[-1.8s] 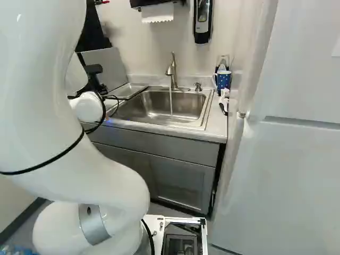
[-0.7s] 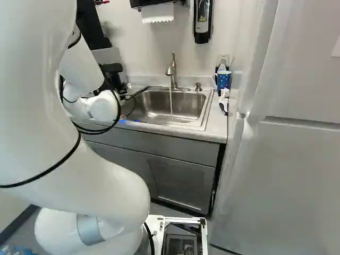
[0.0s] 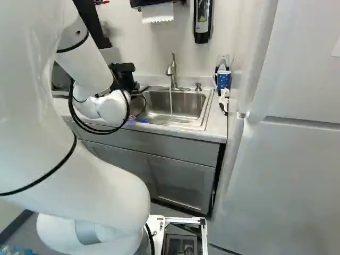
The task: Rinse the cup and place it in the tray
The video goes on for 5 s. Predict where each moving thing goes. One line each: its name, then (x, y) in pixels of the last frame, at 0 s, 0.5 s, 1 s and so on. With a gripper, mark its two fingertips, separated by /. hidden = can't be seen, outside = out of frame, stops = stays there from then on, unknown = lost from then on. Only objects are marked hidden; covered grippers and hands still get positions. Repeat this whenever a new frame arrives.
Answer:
dark cup: (126, 82) (135, 82) (144, 84) (152, 89) (161, 92) (166, 92) stops
black robot gripper: (118, 86)/(133, 84) (127, 85)/(143, 84) (136, 87)/(152, 86) (145, 91)/(160, 91) (153, 93)/(168, 93) (159, 93)/(173, 93) stops

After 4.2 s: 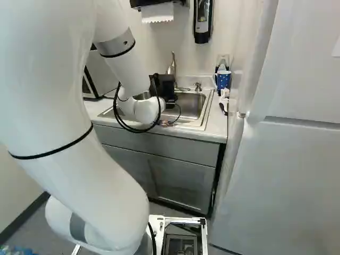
dark cup: (167, 92) (167, 92) (167, 92) (167, 92) (167, 92) (167, 92) (167, 92) (167, 92) (166, 92) (162, 92) (157, 91)
black robot gripper: (160, 93)/(174, 93) (160, 93)/(174, 93) (160, 93)/(174, 93) (160, 93)/(174, 93) (160, 93)/(174, 93) (160, 93)/(174, 93) (160, 93)/(174, 93) (160, 93)/(174, 93) (159, 93)/(173, 93) (154, 93)/(169, 93) (149, 92)/(164, 92)

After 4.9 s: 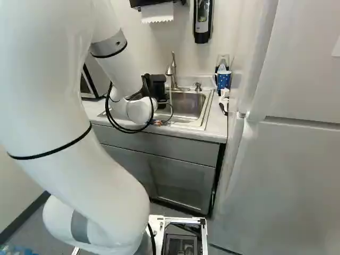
dark cup: (158, 92) (151, 89) (144, 85) (137, 81) (131, 76) (126, 72) stops
black robot gripper: (151, 93)/(165, 93) (144, 90)/(158, 90) (136, 87)/(151, 86) (129, 83)/(144, 82) (124, 78)/(138, 77) (119, 75)/(133, 74) (118, 74)/(132, 74) (118, 72)/(132, 75) (119, 71)/(132, 77) (119, 69)/(131, 78) (120, 68)/(130, 80)

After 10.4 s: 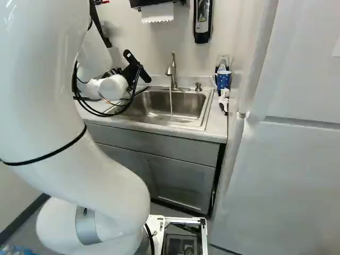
dark cup: (126, 74) (125, 73) (125, 72) (125, 72) (125, 72) (125, 71) (124, 72) (122, 73) (123, 77) (123, 80) (124, 82)
black robot gripper: (120, 69)/(130, 80) (119, 70)/(131, 78) (118, 72)/(132, 76) (118, 73)/(132, 75) (118, 74)/(132, 73) (118, 73)/(132, 72) (117, 74)/(130, 73) (115, 75)/(129, 74) (116, 78)/(129, 77) (116, 81)/(130, 80) (116, 82)/(132, 81)

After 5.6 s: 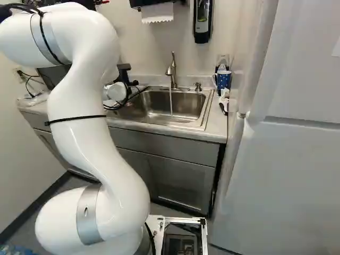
black robot gripper: (115, 83)/(133, 82) (113, 80)/(132, 79) (111, 75)/(131, 74) (110, 70)/(130, 69) (110, 66)/(129, 65) (111, 61)/(130, 60) (112, 56)/(132, 55) (117, 49)/(137, 48) (123, 44)/(143, 43) (130, 40)/(150, 39) (137, 39)/(157, 38)

